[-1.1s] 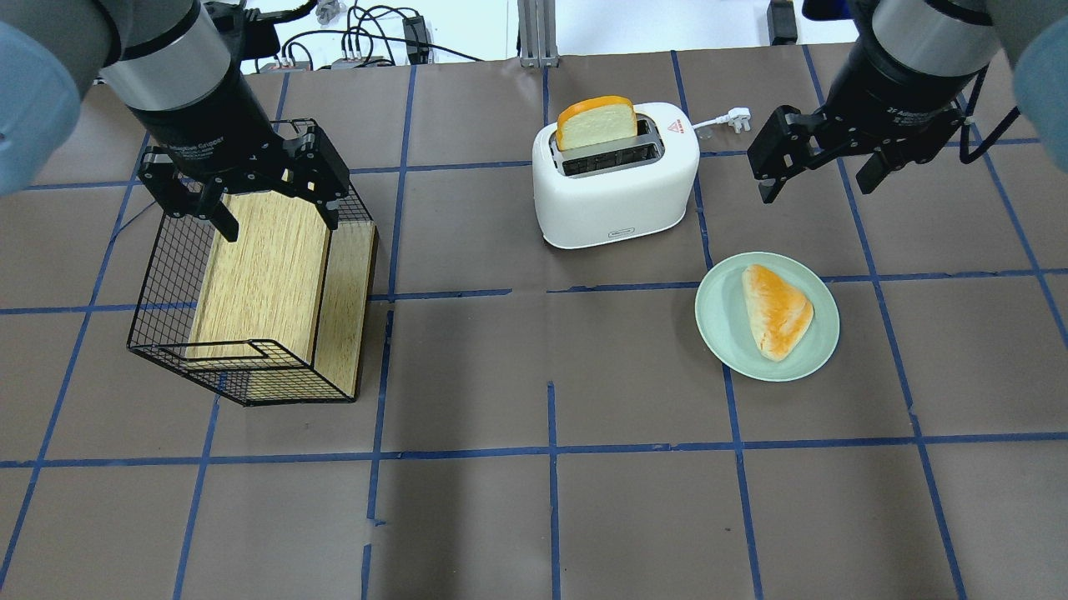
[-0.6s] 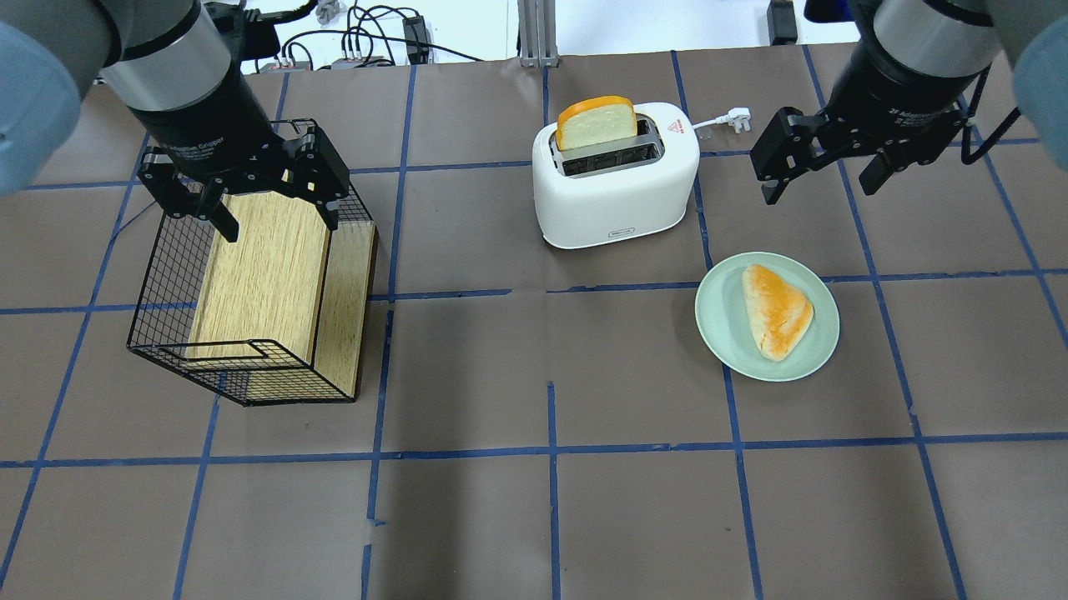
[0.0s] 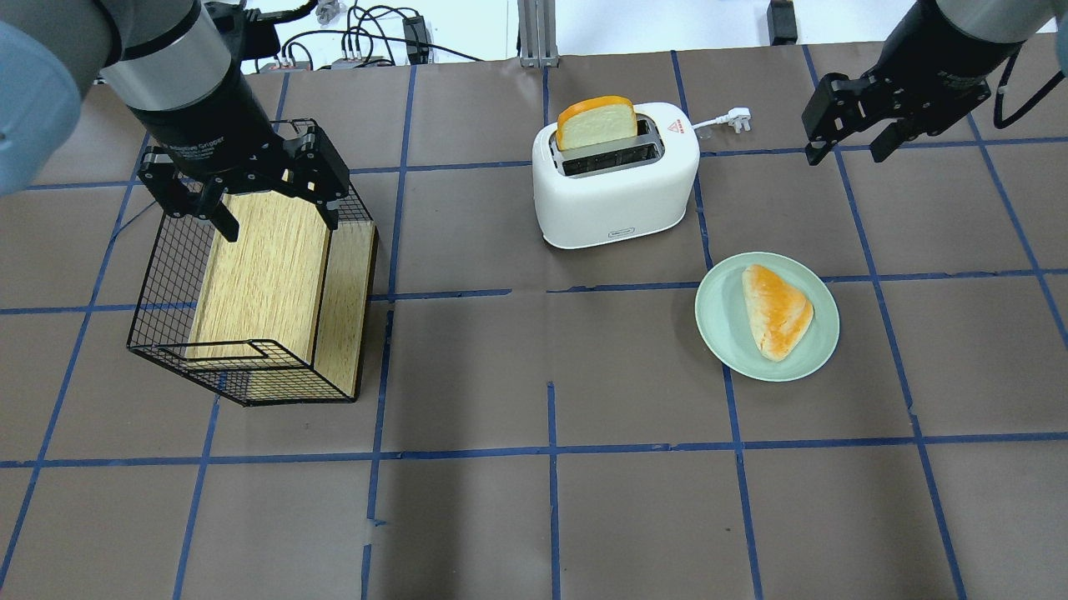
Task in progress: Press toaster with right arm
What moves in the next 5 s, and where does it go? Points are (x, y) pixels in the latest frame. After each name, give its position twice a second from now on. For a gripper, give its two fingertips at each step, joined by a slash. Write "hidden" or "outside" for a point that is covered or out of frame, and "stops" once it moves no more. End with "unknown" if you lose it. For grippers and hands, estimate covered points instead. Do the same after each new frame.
right gripper: (813, 162)/(878, 158) (813, 108)/(821, 109) (762, 94)/(769, 96) (735, 115)/(742, 116) (716, 133)/(723, 135) (712, 147)/(718, 149) (711, 152)/(717, 154) (714, 149)/(721, 150) (718, 130)/(724, 131) (711, 129)/(717, 130) (701, 133)/(707, 134)

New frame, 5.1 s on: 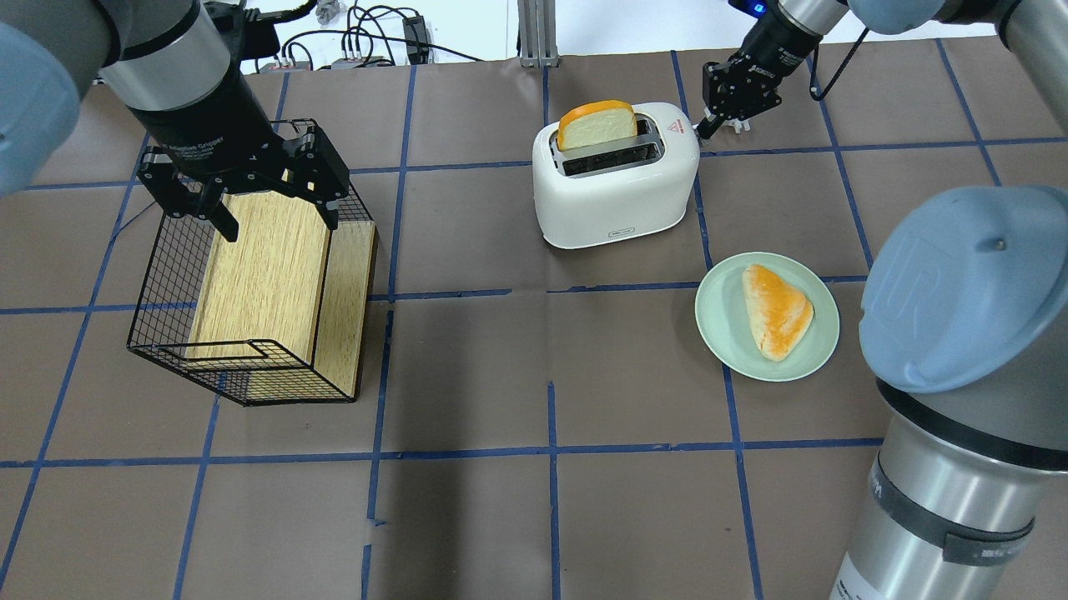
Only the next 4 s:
right gripper: (699, 133)/(706, 135) (699, 142)/(706, 144) (699, 147)/(706, 148) (699, 150)/(706, 151) (717, 116)/(735, 117) (739, 75)/(777, 70) (748, 50)/(823, 28) (755, 99)/(843, 68) (772, 151)/(863, 119)

